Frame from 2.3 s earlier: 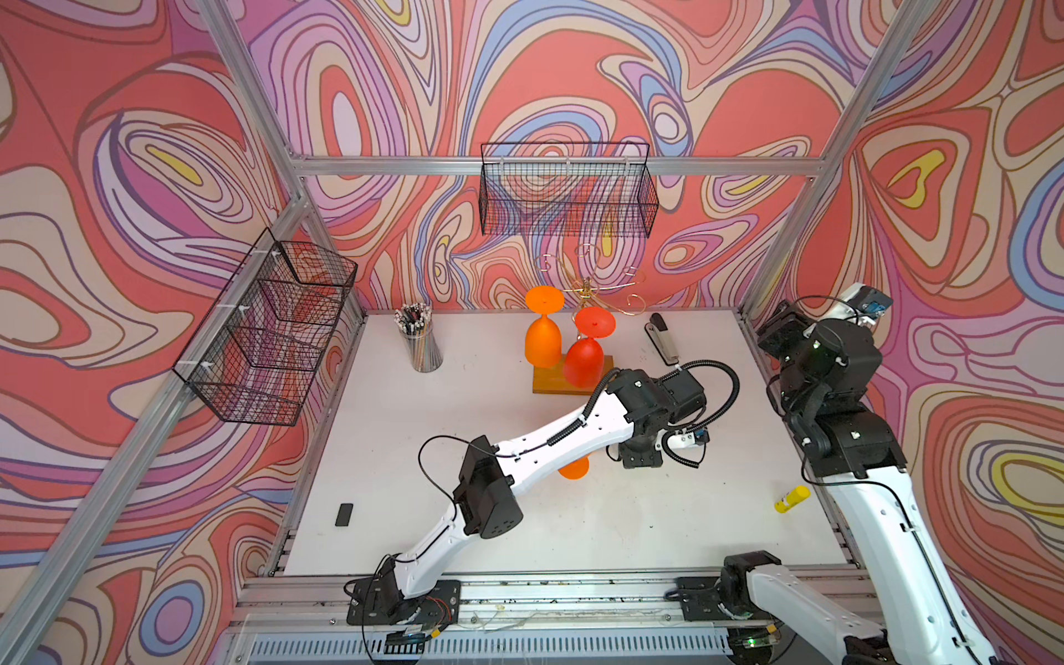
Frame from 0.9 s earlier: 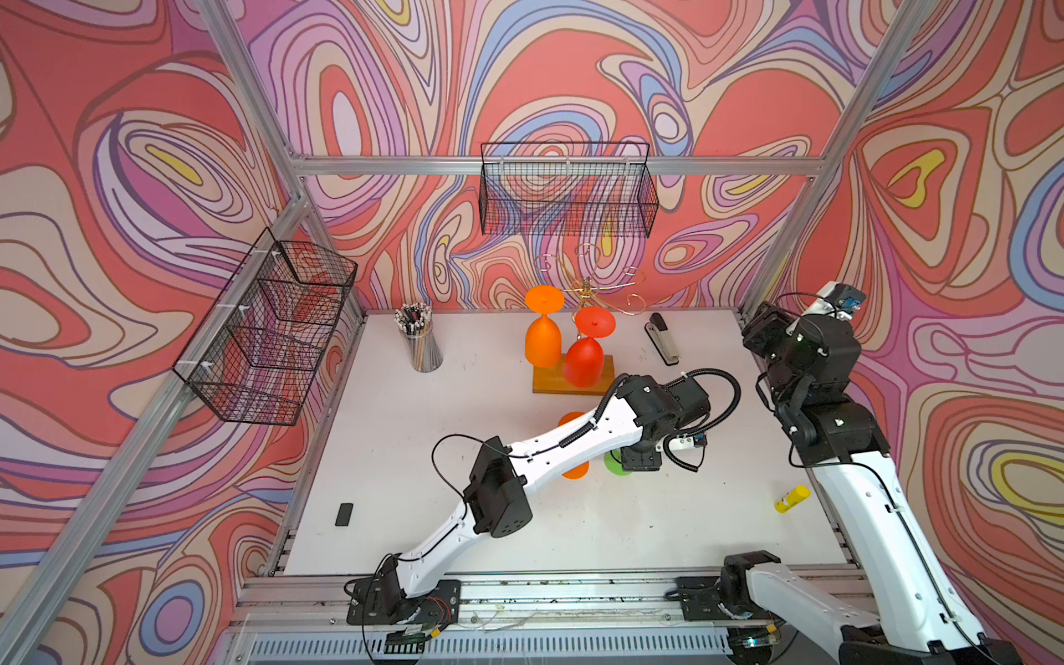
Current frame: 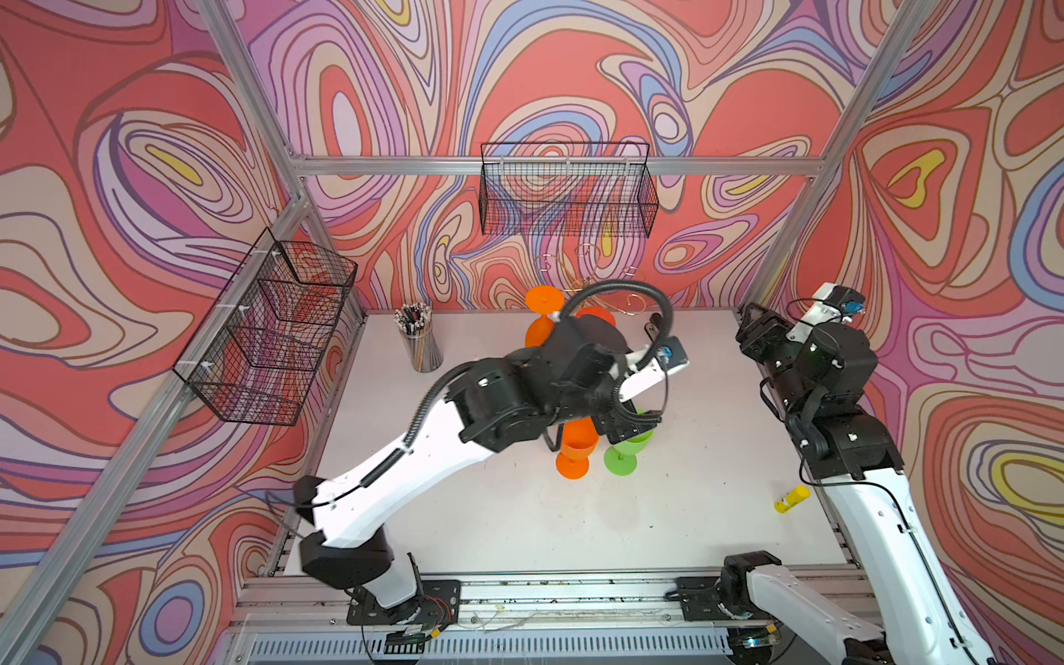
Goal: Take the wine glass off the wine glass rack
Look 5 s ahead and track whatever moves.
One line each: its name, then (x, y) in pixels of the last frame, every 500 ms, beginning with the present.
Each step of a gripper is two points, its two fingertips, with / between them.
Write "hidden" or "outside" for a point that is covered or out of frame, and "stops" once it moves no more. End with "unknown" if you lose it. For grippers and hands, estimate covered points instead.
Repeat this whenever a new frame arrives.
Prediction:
red wine glass: (587, 347) (587, 347) (587, 347) (587, 347) (587, 347) (587, 347) (588, 345) (590, 337) (590, 334) (585, 330) (579, 326)
robot's left gripper: (632, 355)/(657, 409) (508, 316)/(536, 313) (509, 315)/(534, 310) (489, 313)/(520, 309) (485, 313)/(517, 310) (488, 318)/(519, 315) (488, 317)/(518, 314) (487, 316)/(517, 314) stops
robot's right gripper: (750, 305)/(775, 320) (698, 305)/(716, 314) (659, 317)/(664, 327) (613, 327)/(617, 337) (605, 324)/(609, 333) (606, 317)/(610, 325) (606, 318)/(608, 322) (607, 318)/(607, 318) (607, 315)/(607, 315) (601, 311)/(601, 311) (601, 305)/(601, 305)

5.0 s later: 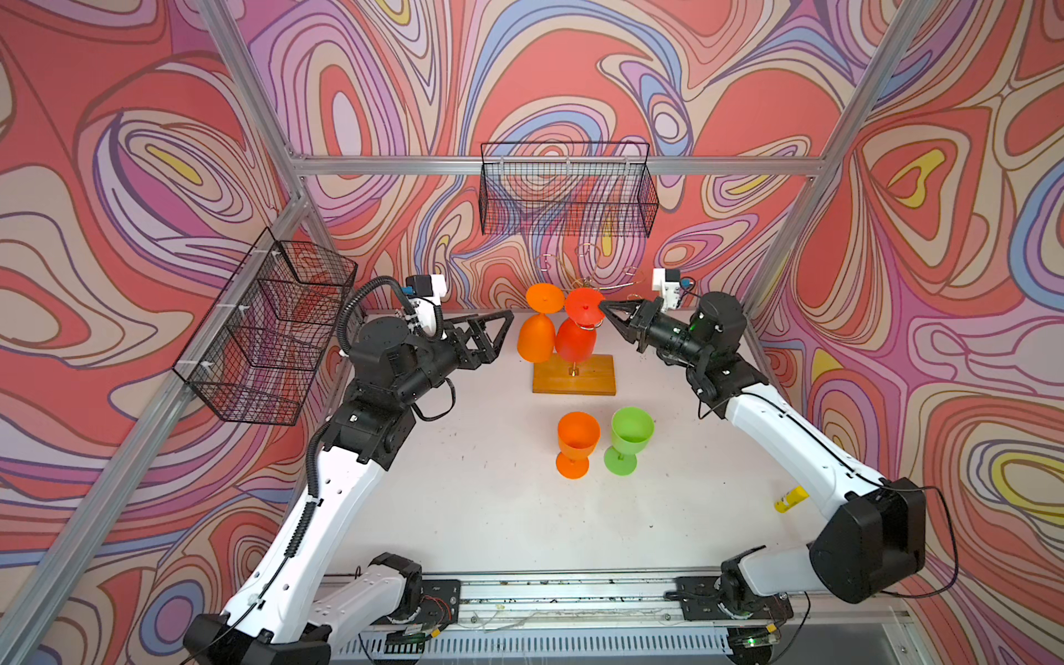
red wine glass: (578, 326) (587, 320) (598, 320) (616, 321) (636, 319) (626, 286) (617, 260) (607, 261) (597, 268) stops
robot's left gripper: (479, 317)/(509, 315) (479, 317)/(509, 315) (479, 317)/(509, 315) (479, 319)/(509, 317) (475, 320)/(505, 317) (500, 312)/(524, 312) (551, 295)/(554, 299) (556, 290)/(552, 303) stops
robot's right gripper: (601, 303)/(601, 303) (604, 298)/(604, 298) (618, 296)/(618, 296) (630, 301)/(630, 301) (666, 305)/(666, 305) (681, 270)/(681, 270) (654, 259)/(654, 259) stops

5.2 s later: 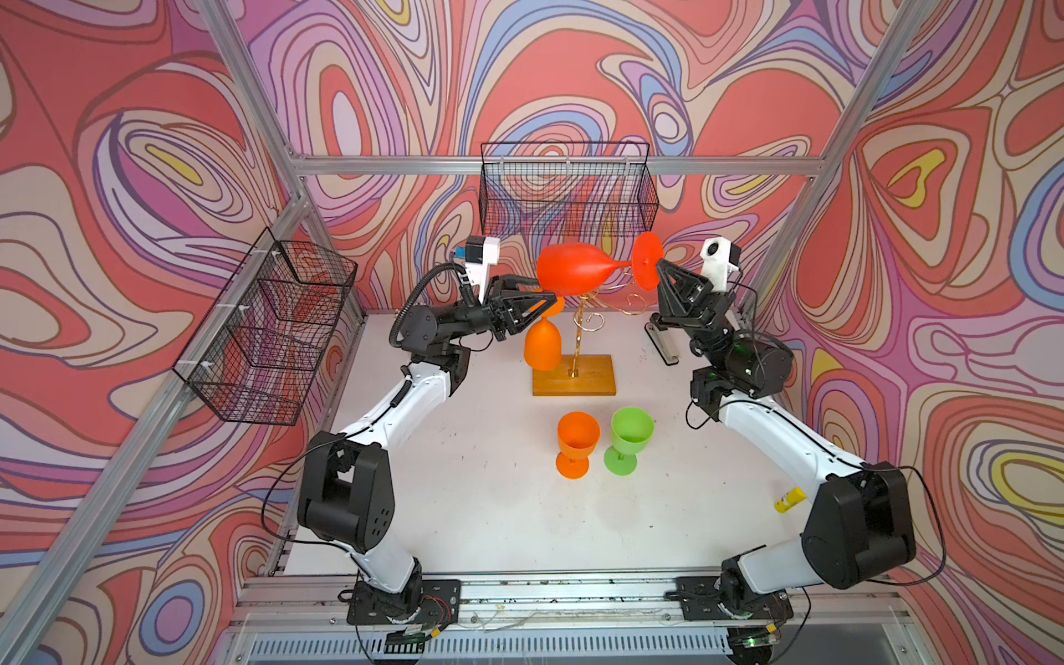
red wine glass: (593, 268) (587, 272) (579, 278) (575, 284) (551, 321) (512, 380) (494, 420) (512, 433) (520, 438) stops
robot's left gripper: (556, 287)/(556, 298) (557, 289)/(556, 301) (559, 301)/(559, 303) (556, 312)/(556, 314) (552, 340)/(553, 342) (511, 415)/(512, 417) (491, 440)/(492, 441) (512, 449)/(512, 450) (521, 454)/(522, 455) (523, 452)/(524, 453) (522, 443)/(527, 449)
robot's right gripper: (659, 262)/(659, 262) (652, 263)/(652, 263) (648, 261)/(644, 263) (660, 257)/(651, 265) (698, 280)/(710, 288) (695, 299)/(711, 308) (694, 301)/(710, 310) (693, 306)/(710, 315) stops

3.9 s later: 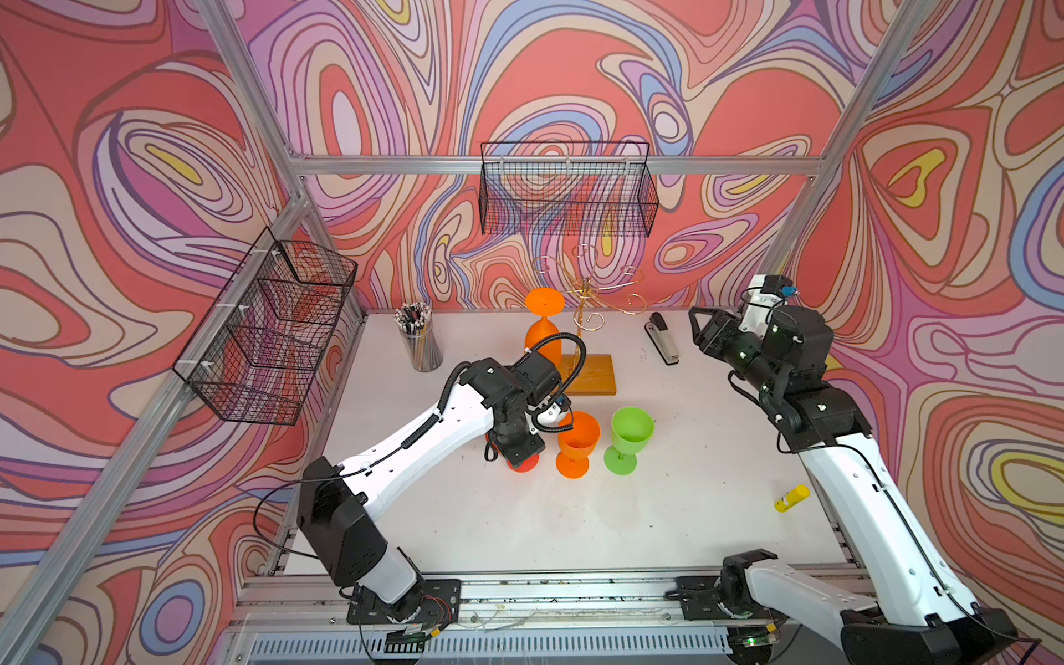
robot's left gripper: (520, 452)/(521, 453) (522, 453)/(523, 454) (523, 445)/(527, 449) (518, 417)/(538, 447) (485, 366)/(521, 395) (475, 319)/(488, 303) (493, 301)/(497, 283) (510, 306)/(514, 288) (520, 306)/(524, 291) (526, 308)/(530, 297) (527, 305)/(530, 298)

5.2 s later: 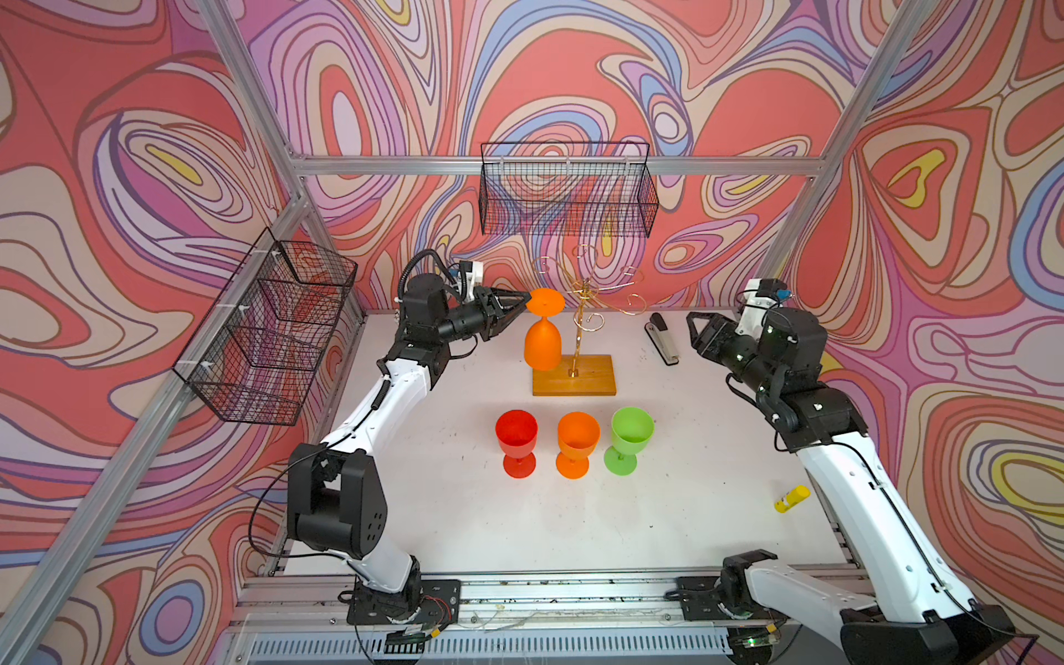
orange wine glass: (544, 332) (547, 326) (551, 320) (549, 319) (549, 315) (535, 311) (536, 310) (540, 306) (556, 306) (557, 313) (554, 321)

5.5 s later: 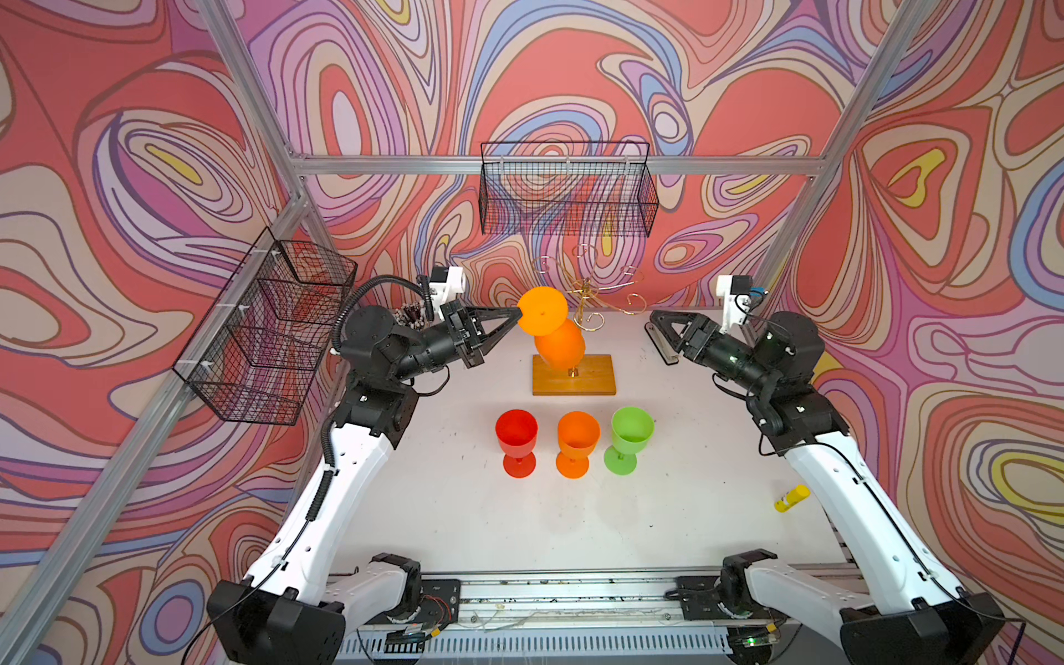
orange wine glass: (552, 329) (567, 311) (581, 292) (590, 278) (597, 281) (614, 286) (628, 266) (676, 250) (729, 305) (695, 361) (676, 380)
robot's left gripper: (520, 316)/(520, 315) (520, 275)/(520, 275) (540, 273)/(539, 272) (544, 270)/(543, 269) (545, 268)/(545, 267) (545, 261)/(544, 260) (551, 289)/(534, 274) (530, 320)/(534, 322) (524, 332)/(537, 335) stops
robot's right gripper: (653, 314)/(663, 320) (642, 308)/(638, 312) (630, 307)/(621, 309) (636, 305)/(623, 303) (637, 309)/(625, 304) (643, 307)/(643, 307) (638, 299)/(638, 299) (698, 254)/(698, 254) (729, 311)/(729, 311) (676, 372)/(676, 372) (653, 391)/(653, 391)

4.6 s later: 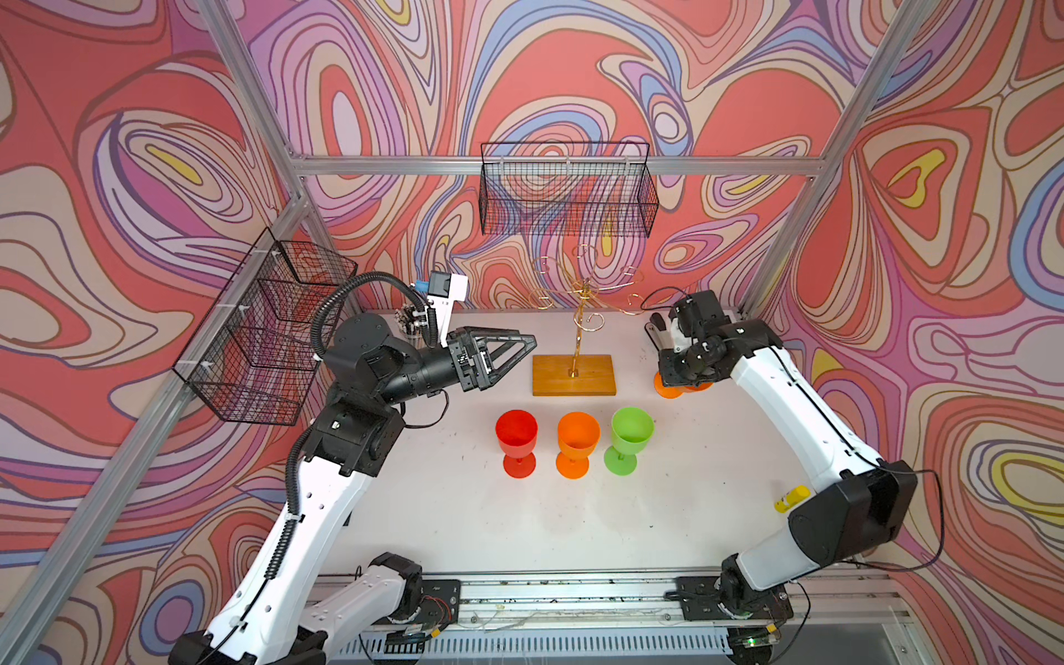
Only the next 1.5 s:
orange wine glass: (683, 372) (674, 382) (666, 391) (658, 399)
robot's right gripper: (670, 376)/(670, 376) (651, 392)/(651, 392) (646, 394)/(647, 394) (635, 393)/(651, 392)

